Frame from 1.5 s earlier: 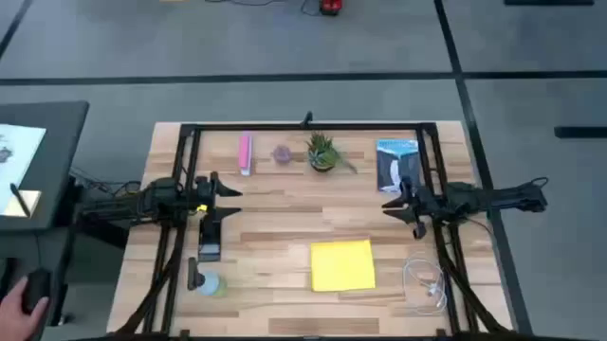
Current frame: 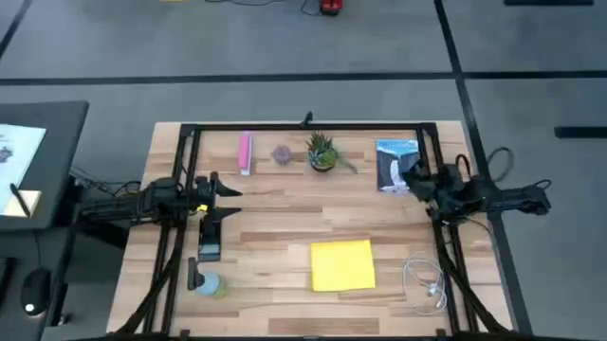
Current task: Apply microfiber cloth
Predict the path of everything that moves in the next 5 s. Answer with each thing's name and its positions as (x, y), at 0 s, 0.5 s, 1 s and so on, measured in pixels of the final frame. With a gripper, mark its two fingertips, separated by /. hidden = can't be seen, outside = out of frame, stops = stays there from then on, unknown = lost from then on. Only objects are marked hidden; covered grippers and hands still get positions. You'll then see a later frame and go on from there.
yellow microfiber cloth: (342, 265) (342, 265) (342, 265) (342, 265) (340, 265) (329, 253) (314, 232) (307, 225) (305, 227) (303, 229) (300, 220)
left gripper: (243, 194)/(242, 209) (243, 194)/(242, 209) (243, 194)/(242, 209) (243, 195)/(242, 209) (241, 192)/(241, 205) (236, 184)/(238, 198) (230, 176)/(233, 191) (225, 174)/(228, 189) (221, 175)/(224, 190) (216, 177)/(221, 190) (206, 177)/(211, 191)
right gripper: (401, 174)/(405, 186) (376, 185)/(379, 194) (351, 196)/(353, 203) (341, 237)/(347, 253) (338, 257)/(342, 269) (329, 247)/(331, 253) (316, 227)/(317, 232) (309, 221)/(310, 226) (307, 225)/(308, 230) (305, 229)/(306, 233) (298, 217)/(295, 224)

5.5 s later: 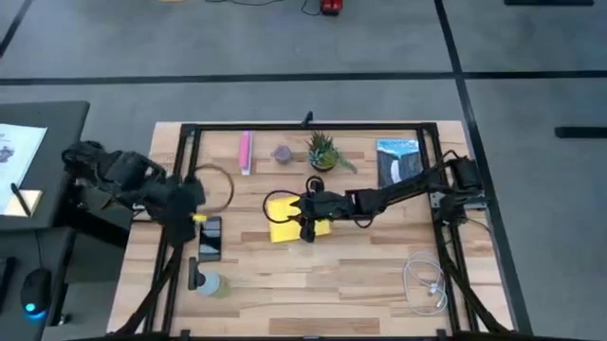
spray bottle: (208, 281) (208, 281) (208, 281) (208, 281) (208, 281) (208, 281) (209, 280) (211, 279) (236, 272) (277, 260) (325, 250)
left gripper: (197, 203)/(199, 219) (177, 257)/(183, 276) (179, 273)/(188, 294) (185, 280)/(198, 302) (179, 275)/(194, 298) (188, 268)/(204, 290) (203, 262)/(220, 285) (210, 263)/(223, 282) (237, 258)/(247, 270) (279, 245)/(289, 253) (331, 234)/(338, 243)
right gripper: (289, 204)/(287, 217) (286, 208)/(284, 220) (285, 210)/(283, 222) (284, 211)/(283, 225) (284, 215)/(283, 228) (284, 217)/(283, 230) (284, 218)/(283, 231) (284, 219)/(283, 232) (305, 221)/(304, 235) (341, 225)/(340, 240) (370, 234)/(367, 249)

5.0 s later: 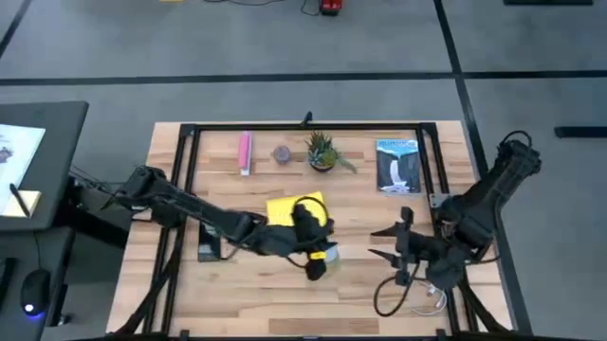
spray bottle: (325, 250) (330, 249) (331, 248) (331, 241) (330, 234) (331, 239) (331, 242) (337, 242) (343, 243) (349, 245) (353, 247)
left gripper: (331, 234)/(338, 243) (342, 237)/(347, 249) (344, 236)/(347, 254) (339, 233)/(341, 258) (326, 234)/(329, 255) (307, 247)/(311, 258) (311, 255)/(313, 260) (322, 259)/(323, 264) (327, 257)/(328, 262) (330, 255)/(331, 259) (309, 253)/(310, 258)
right gripper: (370, 234)/(367, 249) (374, 236)/(371, 250) (374, 234)/(371, 248) (374, 234)/(371, 248) (371, 241)/(368, 255) (364, 260)/(363, 275) (362, 270)/(361, 284) (368, 272)/(366, 286) (370, 266)/(367, 279) (371, 258)/(368, 270) (365, 258)/(362, 271)

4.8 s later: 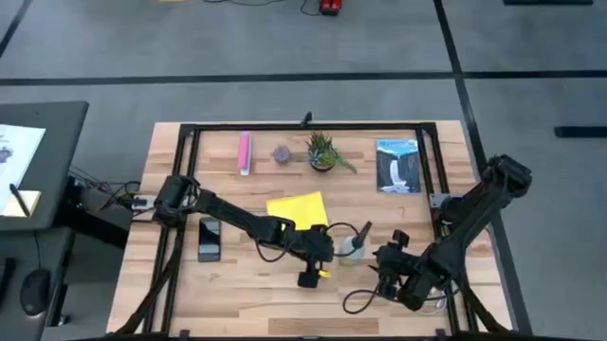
black smartphone: (210, 239) (210, 239) (210, 239) (218, 243) (239, 253) (248, 259) (248, 259) (251, 257) (258, 254) stops
left gripper: (332, 253)/(333, 258) (276, 254)/(277, 258) (230, 247)/(232, 252) (212, 245)/(214, 249) (229, 254)/(231, 257) (228, 261)/(231, 265) (228, 264)/(230, 268) (238, 265)/(240, 268) (249, 261)/(251, 264) stops
right gripper: (372, 253)/(368, 265) (356, 266)/(354, 280) (344, 286)/(346, 299) (325, 286)/(328, 297) (288, 251)/(290, 261) (259, 230)/(262, 240) (259, 236)/(263, 245) stops

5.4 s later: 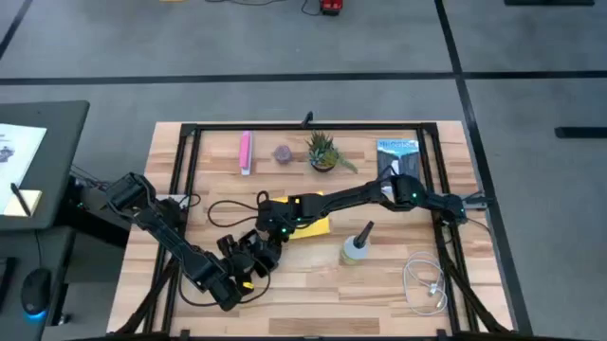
black smartphone: (260, 253) (258, 253) (257, 253) (256, 253) (269, 262) (274, 263) (273, 263) (272, 263) (273, 262) (273, 261) (290, 231)
left gripper: (252, 260)/(254, 262) (251, 260)/(253, 263) (250, 260)/(252, 263) (249, 260)/(251, 263) (254, 258)/(256, 260) (257, 260)/(259, 263) (262, 265)/(264, 268) (265, 264)/(267, 267) (265, 263)/(267, 265) (266, 261)/(267, 264) (273, 250)/(275, 258)
right gripper: (260, 239)/(267, 247) (258, 239)/(265, 247) (257, 240)/(264, 246) (256, 240)/(263, 246) (260, 245)/(269, 246) (263, 252)/(277, 250) (266, 259)/(282, 254) (266, 258)/(280, 254) (266, 258)/(278, 254) (267, 258)/(276, 254) (286, 227)/(293, 225)

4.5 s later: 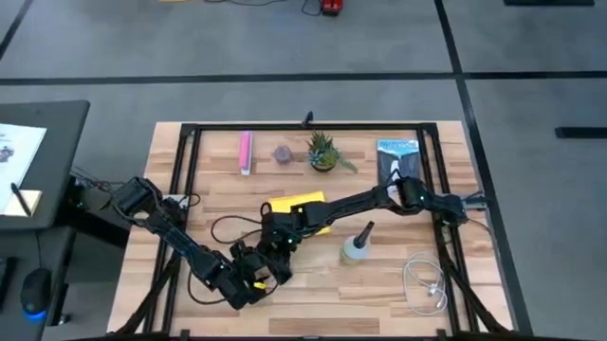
black smartphone: (273, 261) (290, 231) (306, 200) (318, 177) (311, 187) (306, 186) (303, 188) (303, 189) (303, 189) stops
left gripper: (266, 261)/(267, 264) (273, 250)/(275, 258) (280, 238)/(283, 251) (285, 222)/(288, 239) (281, 193)/(284, 206) (283, 193)/(286, 205) (295, 193)/(299, 209) (302, 191)/(308, 207) (303, 192)/(309, 203) (303, 194)/(306, 201) (300, 200)/(302, 204)
right gripper: (267, 258)/(276, 254) (286, 227)/(293, 225) (306, 196)/(310, 197) (321, 173)/(322, 176) (317, 182)/(318, 186) (311, 182)/(312, 186) (309, 183)/(310, 187) (308, 184)/(309, 188) (307, 184)/(308, 189) (307, 182)/(307, 192) (328, 171)/(327, 182)

